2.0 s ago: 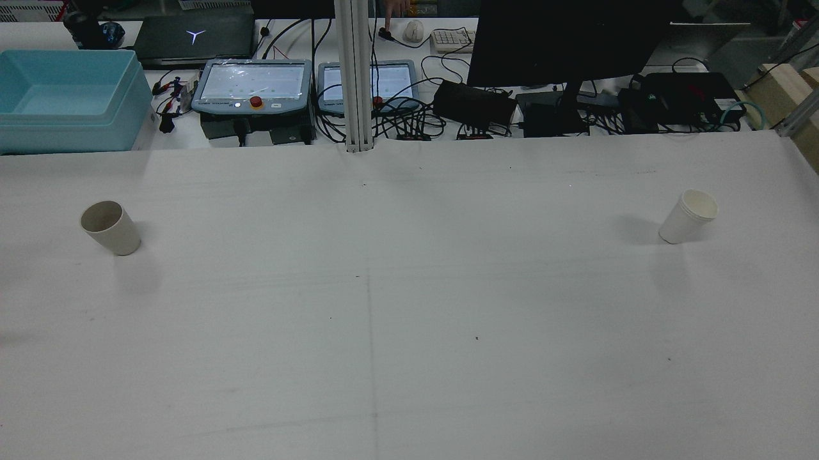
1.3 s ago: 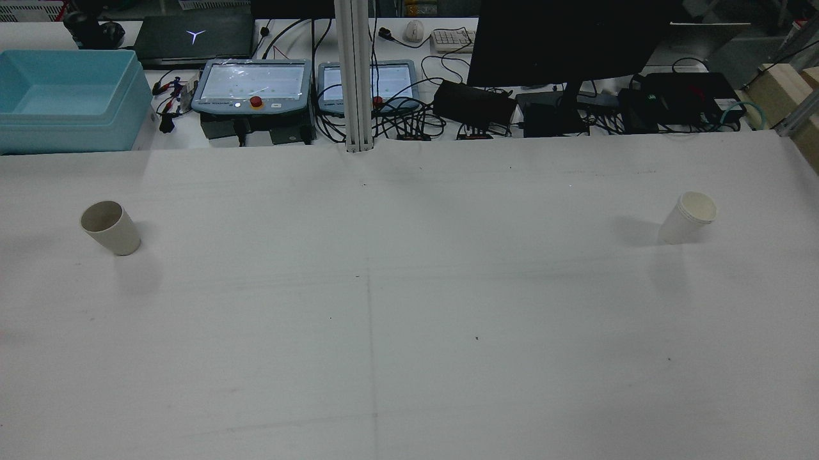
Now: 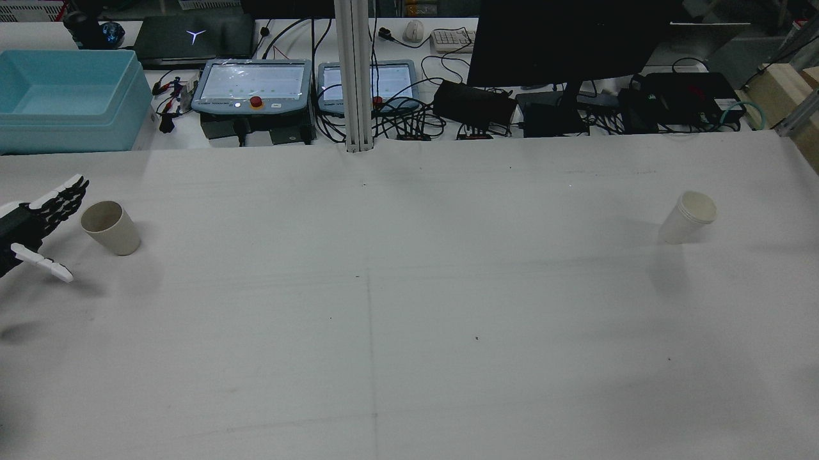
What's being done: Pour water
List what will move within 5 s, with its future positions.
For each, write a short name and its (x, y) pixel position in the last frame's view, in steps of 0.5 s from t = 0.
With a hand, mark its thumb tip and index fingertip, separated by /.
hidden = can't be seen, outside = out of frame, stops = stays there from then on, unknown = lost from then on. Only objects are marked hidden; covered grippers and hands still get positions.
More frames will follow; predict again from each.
beige paper cup: (111, 227) (111, 227) (112, 227) (116, 227) (117, 222) (124, 208) (129, 193) (128, 189) (120, 188) (110, 188) (101, 187)
left robot hand: (70, 279)/(82, 176) (93, 276)/(105, 177) (106, 275)/(119, 184) (127, 264)/(139, 198) (135, 253)/(138, 206) (141, 237)/(142, 189) (146, 223)/(146, 174) (139, 221)/(145, 169) (129, 222)/(138, 167) (120, 222)/(128, 166) (111, 222)/(118, 164)
right robot hand: outside outside outside outside outside outside outside (796, 203)/(791, 151) (767, 212)/(762, 160) (725, 225)/(722, 173) (684, 238)/(682, 186)

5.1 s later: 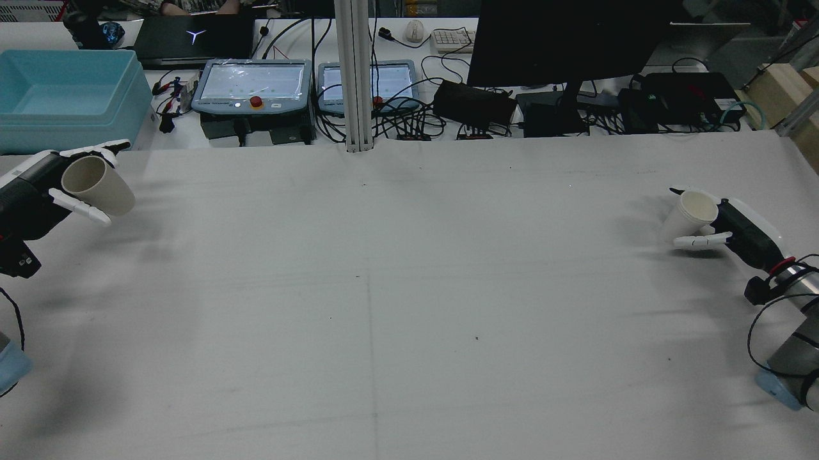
beige paper cup: (99, 187) (84, 187) (116, 195) (176, 206) (233, 216) (275, 215) (290, 209) (243, 202) (196, 194) (107, 211) (61, 226)
white paper cup: (690, 217) (697, 212) (673, 172) (631, 112) (576, 66) (437, 113) (369, 126) (527, 91) (686, 57) (801, 117) (793, 173)
left robot hand: (109, 222)/(115, 164) (93, 224)/(100, 164) (124, 233)/(134, 173) (183, 245)/(195, 187) (240, 255)/(254, 198) (284, 254)/(298, 197) (298, 249)/(313, 192) (250, 241)/(265, 184) (202, 234)/(217, 175) (111, 251)/(127, 191) (64, 267)/(81, 205)
right robot hand: (674, 241)/(672, 189) (680, 224)/(683, 190) (652, 186)/(661, 152) (604, 138)/(620, 92) (546, 102)/(567, 45) (426, 147)/(432, 88) (361, 155)/(362, 94) (505, 118)/(522, 61) (649, 80)/(681, 28) (780, 123)/(800, 88) (774, 184)/(789, 153)

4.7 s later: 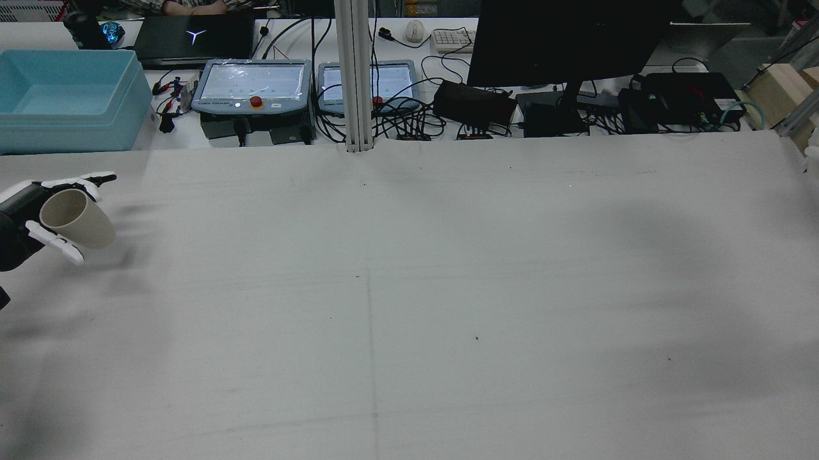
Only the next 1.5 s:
beige paper cup: (78, 218) (53, 230) (35, 248) (23, 263)
white paper cup: (815, 152) (778, 181) (702, 186) (699, 176)
left robot hand: (82, 259)/(99, 198) (56, 271)/(73, 209) (36, 290)/(53, 227) (29, 300)/(42, 238)
right robot hand: (806, 151)/(818, 123) (762, 197)/(777, 161) (753, 196)/(765, 134) (763, 171)/(781, 98)

